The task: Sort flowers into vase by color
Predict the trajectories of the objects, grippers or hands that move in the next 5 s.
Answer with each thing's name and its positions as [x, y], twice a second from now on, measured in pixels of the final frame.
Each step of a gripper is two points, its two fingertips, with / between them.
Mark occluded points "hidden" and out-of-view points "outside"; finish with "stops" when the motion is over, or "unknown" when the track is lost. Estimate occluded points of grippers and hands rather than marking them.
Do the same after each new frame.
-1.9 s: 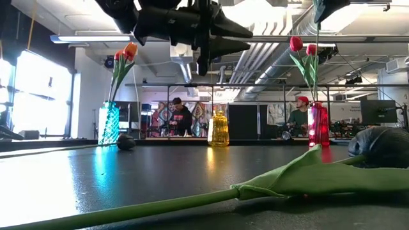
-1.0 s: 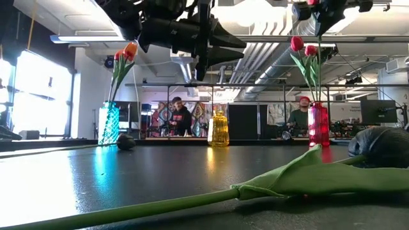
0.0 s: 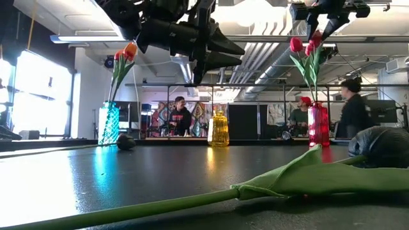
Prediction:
left gripper: [245, 52]/[242, 62] [244, 55]/[241, 64] [244, 53]/[241, 63] [239, 41]/[237, 48] [239, 34]/[237, 41] [225, 28]/[223, 35] [207, 38]/[204, 45] [167, 86]/[162, 90] [121, 129]/[112, 130] [111, 140]/[101, 141] [112, 149]/[106, 149]
right gripper: [309, 40]/[322, 40] [296, 18]/[304, 25] [279, 3]/[286, 16] outside outside outside [254, 0]/[252, 4] [257, 40]/[257, 45] [262, 79]/[265, 85] [267, 77]/[271, 84] [270, 76]/[274, 83]

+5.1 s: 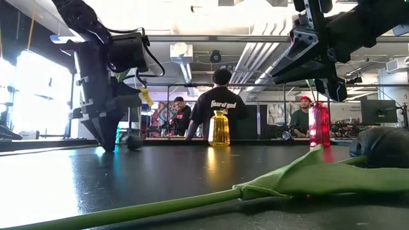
black tulip with bare stem: [81, 148] [96, 129] [182, 79] [213, 48] [218, 55] [212, 65] [216, 66] [218, 61] [218, 64] [213, 84] [216, 89]
left gripper: [112, 151]/[107, 151] [137, 131]/[134, 132] [210, 61]/[208, 64] [222, 19]/[221, 21] [222, 26]/[221, 29] [217, 38]/[216, 41] [220, 41]/[219, 43] [220, 37]/[220, 39] [222, 40]/[221, 42] [220, 62]/[216, 65] [227, 63]/[220, 69]
right gripper: [270, 75]/[274, 82] [272, 77]/[275, 85] [270, 75]/[274, 82] [268, 68]/[272, 76] [266, 71]/[270, 79] [259, 73]/[262, 79] [256, 69]/[259, 75] [255, 68]/[259, 74] [256, 67]/[260, 73] [259, 72]/[264, 79] [269, 81]/[274, 89]

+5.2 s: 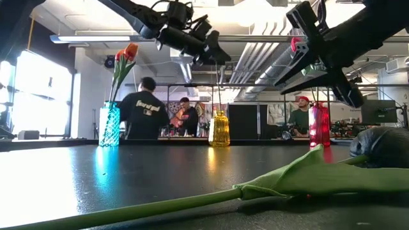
black tulip with bare stem: [219, 87] [215, 83] [211, 84] stops
left gripper: [231, 59]/[224, 65] [231, 50]/[220, 60] [229, 37]/[219, 41] [227, 30]/[220, 34] [225, 20]/[219, 25] [227, 12]/[220, 19] [228, 7]/[222, 18] [227, 8]/[221, 23] [224, 9]/[216, 29] [207, 35]/[204, 54] [194, 29]/[192, 55]
right gripper: [274, 86]/[280, 93] [277, 89]/[284, 99] [276, 82]/[281, 90] [277, 79]/[283, 87] [284, 84]/[290, 92] [298, 93]/[305, 100] [312, 98]/[319, 106] [328, 96]/[334, 105] [348, 96]/[354, 107] [348, 95]/[355, 105] [335, 82]/[341, 93]

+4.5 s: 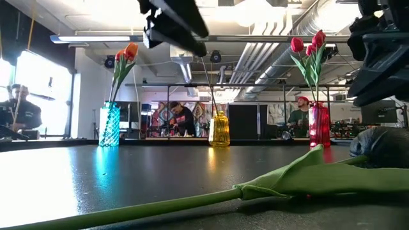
left gripper: [207, 35]/[204, 54] [194, 29]/[192, 55] [181, 24]/[180, 55] [173, 22]/[173, 57] [190, 37]/[190, 69] [206, 51]/[206, 80] [197, 61]/[198, 92] [166, 76]/[174, 113] [155, 47]/[166, 100] [243, 18]/[234, 71] [256, 83]/[245, 115]
right gripper: [348, 95]/[355, 105] [335, 82]/[341, 93] [323, 69]/[328, 81] [313, 59]/[318, 71] [314, 61]/[319, 74] [315, 64]/[321, 77] [314, 69]/[320, 82] [323, 64]/[327, 79] [326, 86]/[333, 103] [339, 89]/[347, 106] [362, 85]/[368, 104]

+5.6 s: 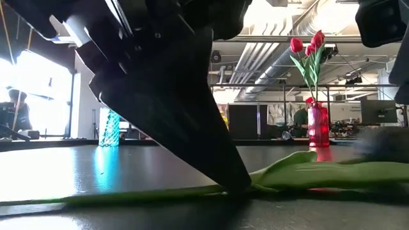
black tulip with green leaves: [262, 181] [274, 140] [270, 82] [263, 36] [264, 19] [269, 18] [275, 32] [281, 56] [282, 74] [264, 67] [254, 65]
left gripper: [242, 191]/[235, 190] [267, 144]/[261, 143] [281, 81]/[276, 82] [288, 24]/[285, 26] [291, 2]/[288, 6] [281, 11]/[279, 15] [270, 23]/[269, 28] [261, 33]/[259, 39] [250, 39]/[248, 45] [228, 29]/[227, 34] [199, 26]/[197, 30]
right gripper: [391, 80]/[396, 100] outside [334, 4]/[337, 22] [319, 3]/[324, 22] [305, 1]/[310, 14] [286, 8]/[289, 13] [276, 20]/[279, 24] [279, 33]/[282, 36] [277, 43]/[280, 46] [260, 39]/[263, 43] [253, 37]/[256, 40]

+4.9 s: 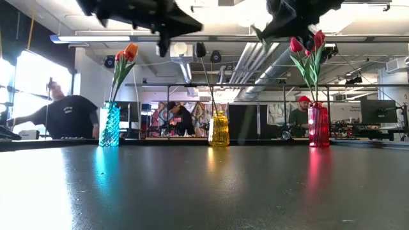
black tulip with green leaves: [259, 65] [243, 59] [241, 47] [240, 44] [226, 65] [223, 80] [223, 84] [226, 87] [229, 90] stops
left gripper: [203, 25]/[201, 29] [185, 24]/[184, 29] [174, 19]/[173, 24] [167, 28]/[167, 32] [155, 53]/[154, 57] [149, 68]/[148, 73] [146, 80]/[144, 85] [137, 81]/[134, 86] [110, 93]/[107, 97] [70, 109]/[66, 112] [46, 119]/[42, 121]
right gripper: [259, 35]/[262, 38] [241, 34]/[244, 37] [243, 20]/[246, 23] [238, 20]/[242, 23] [224, 39]/[227, 42] [219, 49]/[225, 51] [223, 40]/[232, 44] [231, 26]/[241, 34] [232, 21]/[242, 34] [241, 21]/[249, 40] [247, 22]/[253, 43]

